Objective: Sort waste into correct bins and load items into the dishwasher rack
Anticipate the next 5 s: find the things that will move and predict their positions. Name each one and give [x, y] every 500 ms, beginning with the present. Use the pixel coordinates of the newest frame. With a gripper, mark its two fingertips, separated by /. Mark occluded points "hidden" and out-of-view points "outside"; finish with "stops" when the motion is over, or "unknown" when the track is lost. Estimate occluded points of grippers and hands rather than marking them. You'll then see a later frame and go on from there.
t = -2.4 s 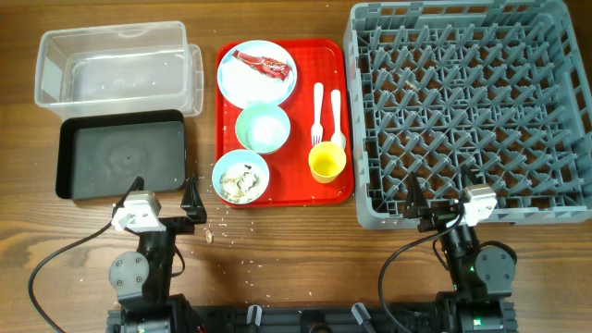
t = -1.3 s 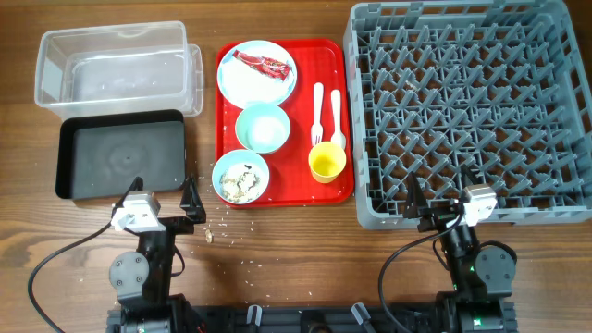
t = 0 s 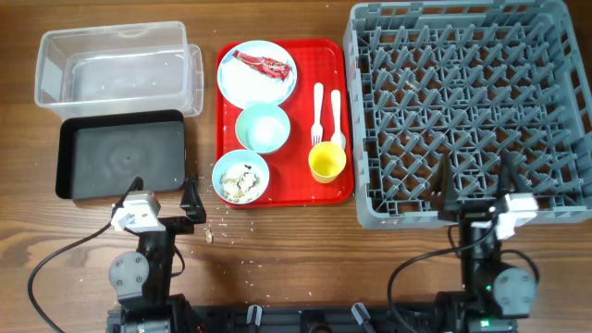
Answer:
red wrapper: [263, 65] [263, 65] [263, 65] [263, 65] [263, 65] [263, 65] [263, 66] [264, 67] [261, 50] [138, 14] [149, 58]
crumpled white napkin: [253, 82] [253, 82] [253, 82] [253, 82] [253, 82] [254, 83] [255, 84] [255, 85] [259, 78] [151, 50] [156, 85]
robot's left gripper: [141, 178]/[189, 174] [141, 178]/[189, 174] [124, 167]/[175, 163] [104, 43]/[154, 34] outside [238, 26]/[279, 30] [235, 58]/[271, 59] [242, 69]/[265, 73] [251, 52]/[251, 52] [131, 35]/[131, 35] [124, 65]/[150, 43]
robot's right gripper: [446, 161]/[506, 158] outside outside outside outside outside outside/[465, 2] outside/[463, 5] outside/[463, 5] outside/[462, 2] outside/[462, 3]

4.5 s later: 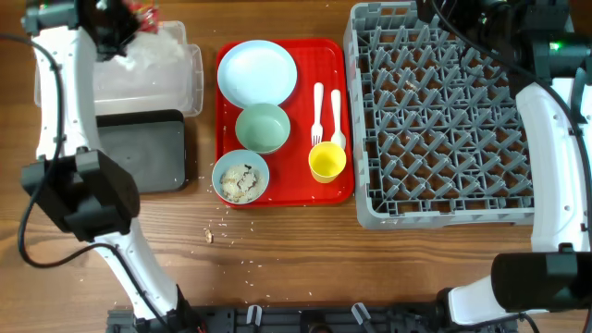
red wrapper: [138, 14] [149, 58] stops
crumpled white napkin: [151, 50] [156, 85] stops
light blue bowl: [240, 177] [240, 177] [240, 177] [240, 177] [240, 177] [240, 177] [209, 165] [177, 153] [150, 140] [139, 123] [136, 112]
rice and food scraps: [240, 182] [240, 182] [240, 182] [240, 182] [240, 182] [240, 182] [206, 173] [172, 163] [143, 156] [135, 158] [130, 159]
robot's left gripper: [131, 35]/[131, 35] [124, 65]/[150, 43] [208, 56]/[238, 49] [217, 64]/[247, 58] [231, 95]/[251, 90] [262, 161]/[280, 160] [267, 177]/[267, 177] [207, 132]/[208, 132] [152, 125]/[152, 125] [118, 101]/[118, 101] [116, 99]/[116, 99]
robot's right gripper: outside/[462, 2] outside/[462, 3] outside/[462, 3] outside/[459, 6] [415, 24]/[459, 43] [418, 43]/[465, 59] stops

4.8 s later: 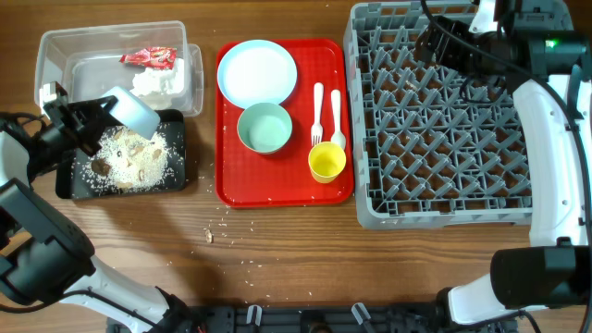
light blue bowl: [132, 112] [143, 114] [163, 109] [186, 103] [244, 157] [258, 174] stops
yellow cup: [327, 162] [327, 162] [327, 162] [327, 162] [327, 162] [327, 162] [327, 162] [328, 164] [323, 140] [305, 99] [282, 80]
robot's left gripper: [116, 100]/[116, 100] [125, 97]/[125, 97] [189, 101]/[189, 101] [156, 86]/[156, 86] [269, 162]/[269, 162] [278, 171]/[290, 174] [297, 140]/[318, 149] [305, 147]/[316, 154] [318, 153]/[318, 153] [253, 66]/[253, 66] [250, 64]/[250, 64]
robot's right gripper: [419, 42]/[467, 57] [420, 42]/[467, 57] [420, 40]/[468, 56] [419, 43]/[468, 57] [419, 43]/[467, 58] [419, 43]/[467, 57] [417, 37]/[465, 51] [417, 37]/[465, 51] [414, 43]/[461, 57] [341, 40]/[365, 21] [275, 78]/[287, 52]

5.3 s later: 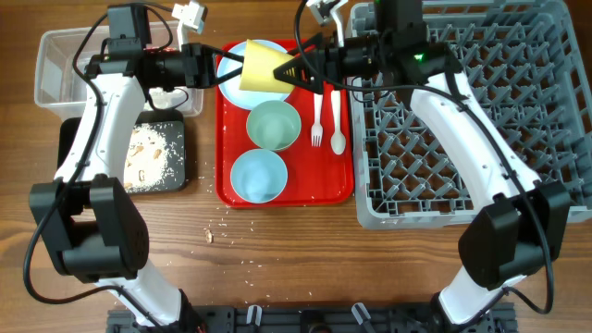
green bowl: [274, 126] [274, 126] [274, 126] [274, 126] [274, 126] [274, 126] [274, 126] [278, 123] [283, 120] [366, 33] [409, 16]
yellow cup: [266, 68] [280, 65] [325, 59] [388, 126] [400, 175] [391, 192] [388, 196] stops
robot's left gripper: [250, 63]/[250, 63] [250, 63]/[250, 63] [250, 63]/[251, 63] [223, 75]/[235, 72] [219, 77]/[231, 75] [219, 79]/[231, 76] [213, 78]/[225, 76] [187, 72]/[205, 70] [172, 74]/[214, 68] stops
robot's right gripper: [271, 81]/[279, 65] [265, 88]/[271, 74] [318, 67]/[332, 63] [396, 159]/[427, 165] [387, 175]/[417, 182] [378, 167]/[418, 177] [322, 86]/[356, 88] [295, 112]/[314, 111] [304, 119]/[304, 119] outside [438, 1]/[438, 0]

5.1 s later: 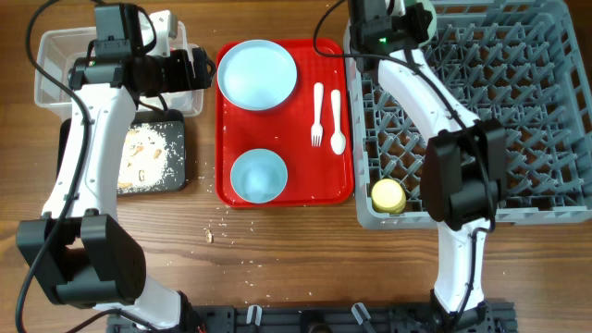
green bowl: [414, 21] [395, 36] [380, 53] stops
light blue bowl: [259, 176] [259, 176] [259, 176] [259, 176] [278, 156] [307, 126] hidden [399, 93] [407, 79] [410, 85] [395, 113]
robot's right gripper: [433, 8]/[433, 8] [408, 27]/[422, 19] [354, 51]/[382, 34] [284, 144]/[307, 131] [296, 163]/[297, 163] [413, 75]/[414, 75] [447, 94]/[448, 94] [426, 91]/[426, 91] [430, 79]/[430, 79] [427, 87]/[427, 87] [392, 108]/[411, 101]

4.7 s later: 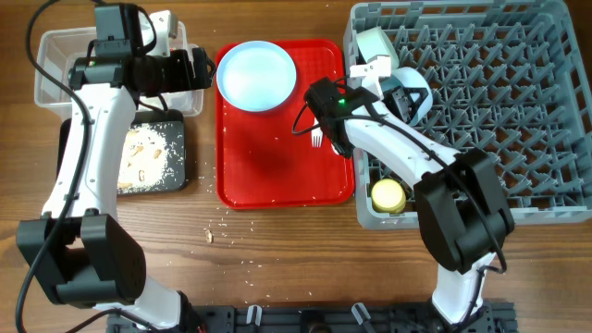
light blue plate: [257, 75] [257, 75] [257, 75] [257, 75] [298, 73] [366, 70] [434, 67] [433, 63] [425, 60] [429, 60] [434, 59]
light blue bowl: [410, 94] [386, 125] [384, 127] stops
robot's right gripper: [427, 90]/[428, 90] [371, 116]/[399, 108] [302, 53]/[336, 52] [284, 75]/[308, 74] [299, 93]/[302, 93] [336, 44]/[336, 44] [502, 34]/[502, 34] [475, 33]/[477, 32] [429, 42]/[483, 25] [303, 77]/[331, 73] [307, 124]/[333, 123]

